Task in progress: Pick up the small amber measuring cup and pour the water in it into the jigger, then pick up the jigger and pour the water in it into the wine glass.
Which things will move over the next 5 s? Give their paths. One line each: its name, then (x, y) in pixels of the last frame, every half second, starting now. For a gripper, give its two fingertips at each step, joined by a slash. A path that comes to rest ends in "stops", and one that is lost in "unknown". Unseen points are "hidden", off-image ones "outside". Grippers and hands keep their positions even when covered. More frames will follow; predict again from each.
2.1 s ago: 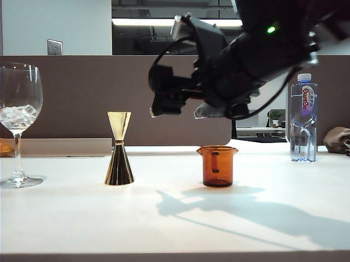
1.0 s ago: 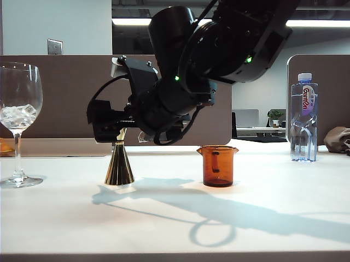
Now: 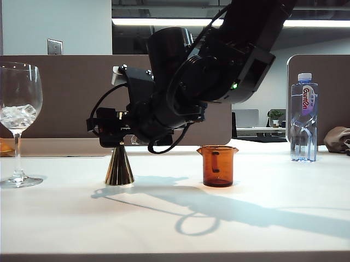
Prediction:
gold metal jigger: (119, 148) (119, 148) (119, 148) (119, 148) (119, 148) (120, 148) (120, 148) (117, 145) (112, 132) (108, 110) (101, 86)
robot's right gripper: (101, 141)/(131, 141) (101, 140)/(130, 140) (104, 141)/(128, 141) (106, 141)/(125, 141) (105, 141)/(124, 141) (108, 141)/(121, 141) (109, 142)/(119, 142) (111, 142)/(118, 142) (103, 131)/(109, 132) (99, 110)/(105, 110) (92, 84)/(97, 84)

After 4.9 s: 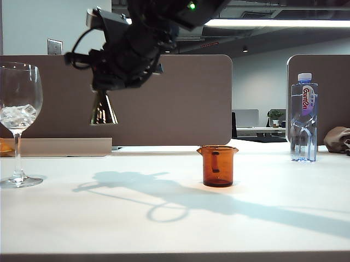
gold metal jigger: (102, 89) (96, 67) (94, 55) (83, 54) (79, 55) (77, 63) (68, 66) (62, 69) (64, 74) (67, 73) (70, 70)
robot's right gripper: (94, 89)/(99, 90) (87, 64)/(92, 65) (85, 55)/(91, 56) (72, 54)/(78, 55) (70, 54)/(76, 55) (69, 63)/(75, 64) (62, 62)/(68, 63) (53, 70)/(59, 70) (54, 73)/(60, 74) (60, 73)/(65, 74) (61, 69)/(67, 69)

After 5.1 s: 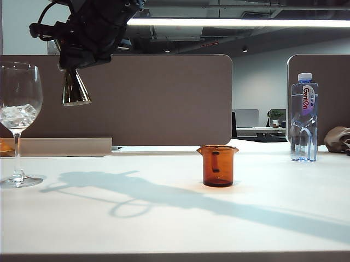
gold metal jigger: (71, 69) (71, 61) (70, 62) (69, 63) (69, 61) (71, 70) (71, 74) (60, 72) (61, 72) (57, 71) (59, 70)
robot's right gripper: (62, 69)/(68, 69) (63, 61)/(68, 61) (62, 62)/(67, 63) (61, 59)/(66, 60) (61, 60)/(66, 61) (62, 72)/(68, 72) (62, 74)/(67, 73) (52, 72)/(57, 71) (50, 72)/(54, 70) (46, 72)/(49, 69) (50, 72)/(53, 69)

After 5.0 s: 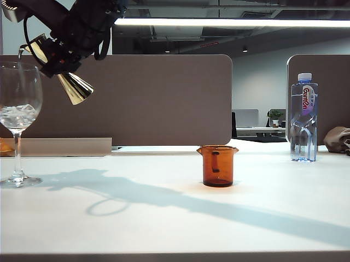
gold metal jigger: (59, 70) (65, 61) (63, 42) (62, 24) (60, 12) (93, 13) (105, 7) (116, 3) (124, 28) (127, 90) (124, 133)
robot's right gripper: (50, 72)/(53, 69) (56, 66)/(58, 62) (55, 50)/(57, 45) (53, 26)/(54, 21) (50, 9)/(50, 3) (82, 11)/(86, 8) outside outside (109, 30)/(114, 31) (122, 91)/(127, 92) (116, 130)/(121, 130)

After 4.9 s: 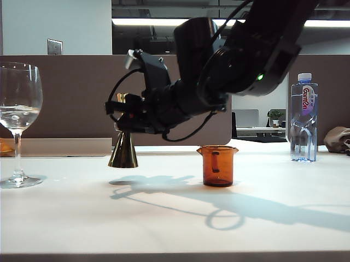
gold metal jigger: (125, 131) (121, 147) (118, 148) stops
robot's right gripper: (117, 127)/(122, 127) (113, 142)/(118, 143) (105, 143)/(118, 143) (103, 150)/(127, 150) (98, 143)/(129, 144) (117, 103)/(151, 107) (235, 54)/(236, 54) (321, 62)/(322, 62) outside outside outside

